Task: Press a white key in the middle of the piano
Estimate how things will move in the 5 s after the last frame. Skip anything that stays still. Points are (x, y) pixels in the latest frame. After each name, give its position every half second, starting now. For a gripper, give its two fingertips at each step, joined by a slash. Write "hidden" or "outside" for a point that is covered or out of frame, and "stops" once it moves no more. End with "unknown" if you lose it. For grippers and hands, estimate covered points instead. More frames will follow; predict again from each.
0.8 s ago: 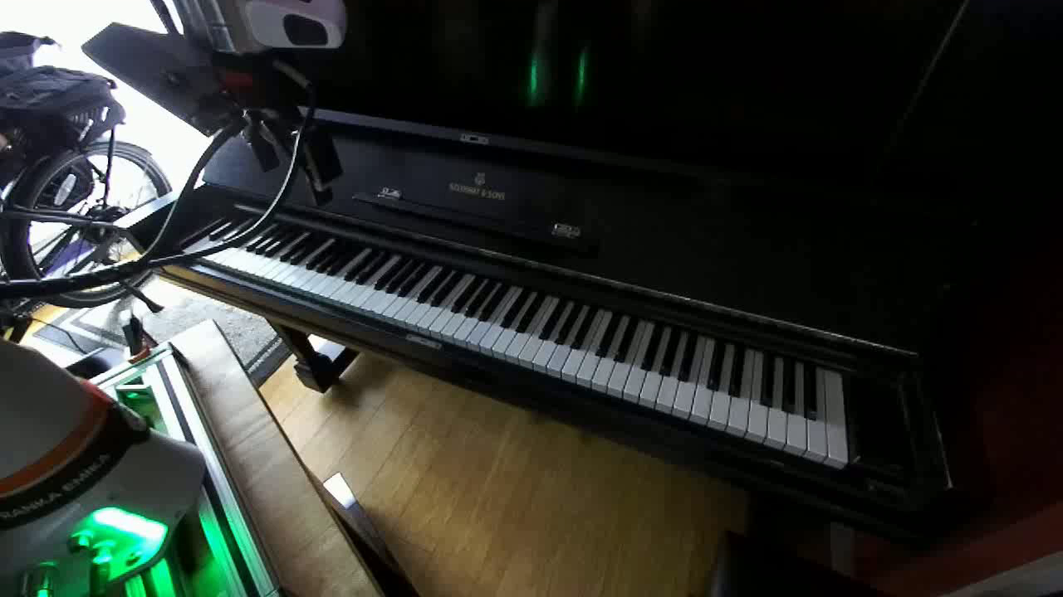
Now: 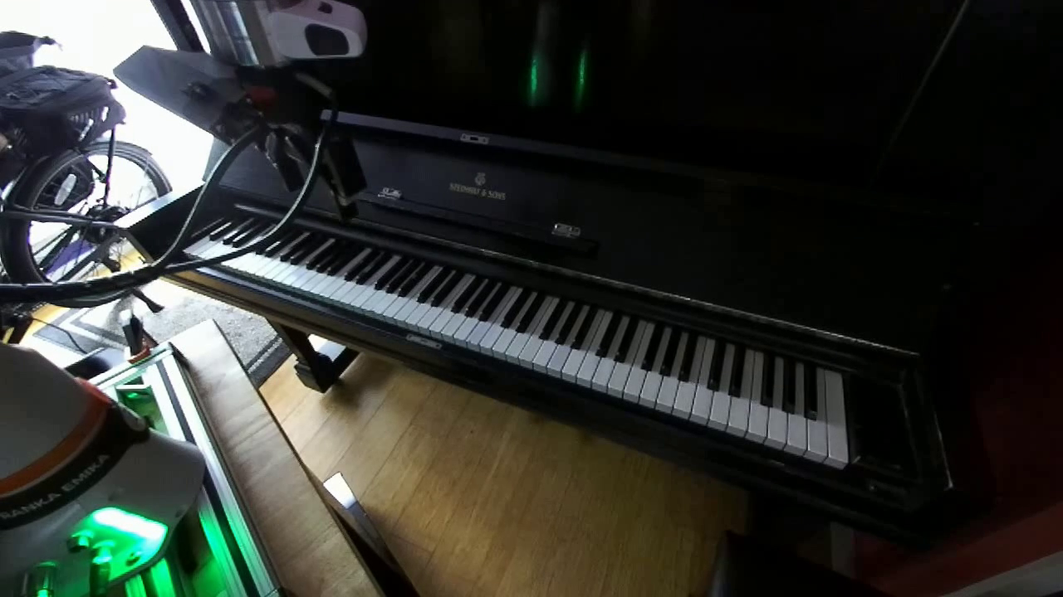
gripper: (351, 219)/(302, 193) (451, 281)/(397, 266) (478, 298)/(423, 285) (490, 303)/(432, 292) (515, 326)/(474, 323) (525, 343)/(521, 343) (546, 352)/(546, 352) (570, 360)/(569, 360) (579, 368)/(579, 368) (584, 372)/(583, 372) (585, 375)/(584, 375)

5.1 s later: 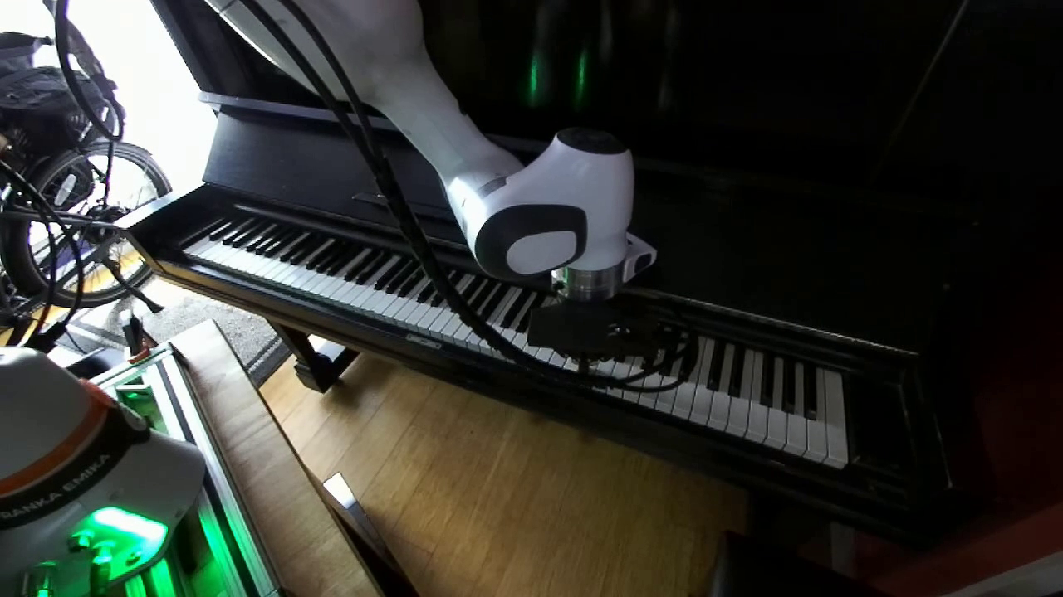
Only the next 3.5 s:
gripper: (585, 375)/(584, 375) (585, 379)/(584, 379) (585, 379)/(584, 379) (586, 378)/(586, 378) (593, 367)/(592, 367) (609, 353)/(588, 352) (623, 328)/(567, 327) (618, 292)/(551, 293)

